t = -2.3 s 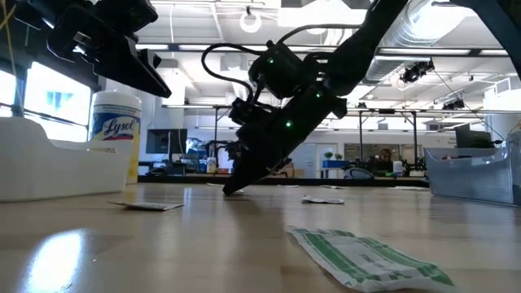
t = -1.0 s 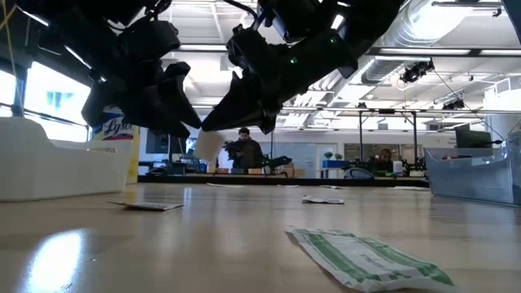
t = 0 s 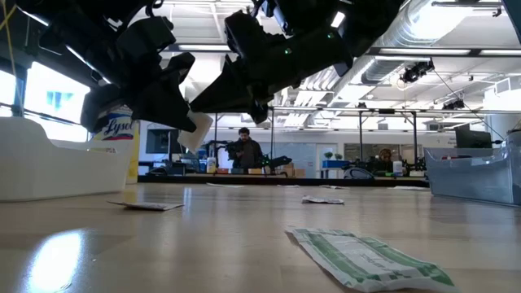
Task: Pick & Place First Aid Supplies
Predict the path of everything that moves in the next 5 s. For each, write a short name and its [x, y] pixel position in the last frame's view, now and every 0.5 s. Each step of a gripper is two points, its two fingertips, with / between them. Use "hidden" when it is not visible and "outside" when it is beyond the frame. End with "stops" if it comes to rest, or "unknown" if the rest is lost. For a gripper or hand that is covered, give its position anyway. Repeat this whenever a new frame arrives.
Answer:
small white packet: [195, 132] [184, 119] [131, 93] [99, 129] hidden hidden hidden hidden hidden hidden hidden
robot's left gripper: [197, 126]/[196, 127] [195, 118]/[195, 118] [147, 103]/[147, 103] [89, 130]/[89, 130] [74, 154]/[74, 154] [90, 162]/[90, 162] [100, 170]/[100, 170] [110, 168]/[98, 171] [111, 134]/[93, 136] [162, 130]/[146, 132] [154, 155]/[141, 156]
robot's right gripper: [191, 106]/[192, 106] [191, 49]/[195, 59] [212, 45]/[223, 56] [214, 53]/[225, 63] [214, 52]/[224, 62] [215, 55]/[225, 65] stops

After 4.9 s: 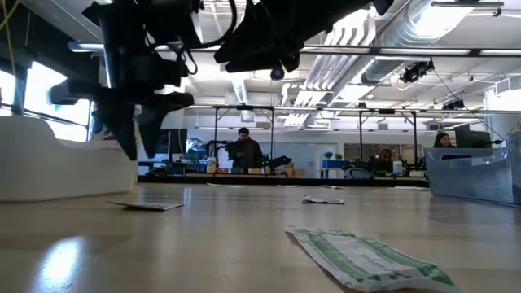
white wipe packet: [323, 200] [323, 200] [323, 200] [323, 200] [323, 200] [323, 200] [320, 195] [315, 189] [388, 166] [479, 139] hidden
robot's left gripper: [152, 156]/[137, 158] [153, 156]/[143, 158] [149, 154]/[139, 156] [199, 105]/[197, 104] [209, 101]/[210, 101] [205, 111]/[206, 111] [206, 91]/[208, 90] [203, 99]/[205, 98] stops
robot's right gripper: [216, 58]/[227, 68] [216, 58]/[226, 69] [222, 68]/[231, 78] [263, 140]/[267, 141] [301, 190]/[303, 187] [305, 206]/[307, 202] [305, 212]/[306, 210] [301, 198]/[301, 198] [369, 119]/[369, 119] [478, 93]/[478, 93] outside

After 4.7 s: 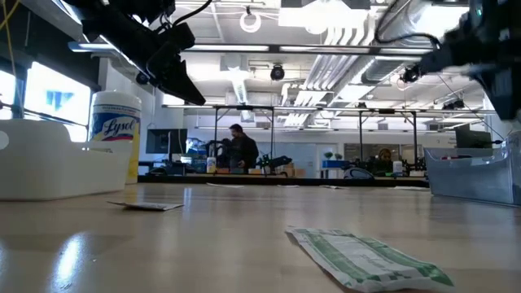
white wipe packet: [147, 206] [147, 206] [147, 206] [147, 206] [147, 206] [147, 206] [150, 205] [158, 204] [164, 203] [189, 191] [247, 162]
robot's left gripper: [202, 101]/[203, 100] [203, 100]/[204, 99] [203, 100]/[204, 99] [203, 100]/[204, 100] [204, 87]/[204, 84] [186, 73]/[184, 69] [182, 77]/[181, 73] [180, 81]/[178, 76] stops
robot's right gripper: [511, 119]/[512, 119] outside outside outside [395, 109]/[402, 111] [235, 115]/[239, 120] [109, 180]/[121, 182] [106, 201]/[117, 198] [130, 166]/[141, 164] [149, 203]/[156, 199] [178, 209]/[178, 209]

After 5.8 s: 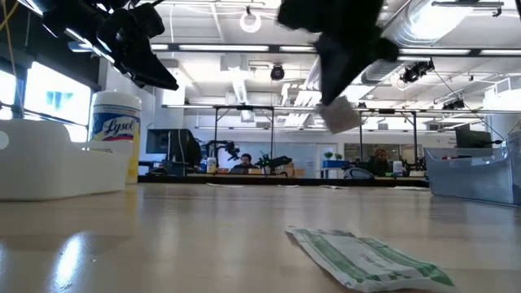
white wipe packet: [339, 115] [429, 101] hidden hidden hidden hidden hidden hidden hidden hidden hidden
robot's right gripper: [326, 105]/[327, 105] [410, 80]/[410, 80] [485, 125]/[485, 125] outside outside outside [469, 104]/[477, 101] [336, 107]/[342, 108] [292, 155]/[297, 156] [281, 180]/[285, 181] [297, 191]/[302, 191]

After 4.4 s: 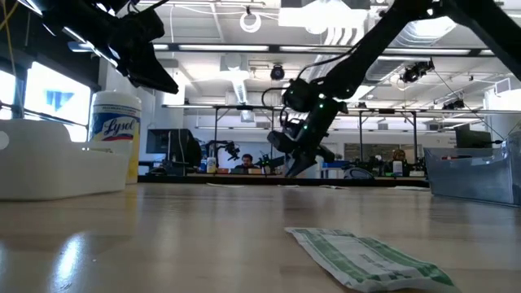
white wipe packet: [288, 186] [294, 186] [307, 187] [320, 189] [328, 190] [328, 190] [327, 190] [340, 173] [361, 143] [382, 114] [487, 126]
robot's right gripper: [283, 177]/[287, 178] [296, 190]/[301, 190] [319, 198]/[320, 197] [328, 184]/[330, 183] [312, 186]/[317, 184] [313, 192]/[319, 191] [321, 207]/[327, 207] [325, 207]/[325, 207] [327, 170]/[327, 170] [369, 114]/[369, 114] [469, 123]/[469, 123]

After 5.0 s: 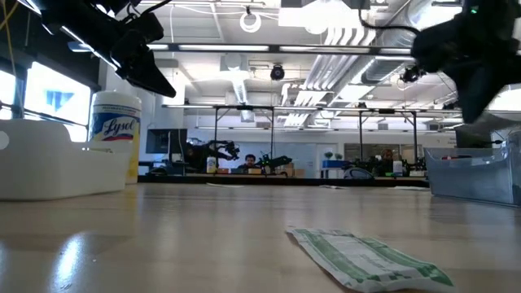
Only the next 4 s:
robot's right gripper: [469, 123]/[469, 123] outside outside outside outside [498, 121]/[507, 121] [366, 110]/[372, 111] [324, 169]/[329, 169] [333, 187]/[338, 186]

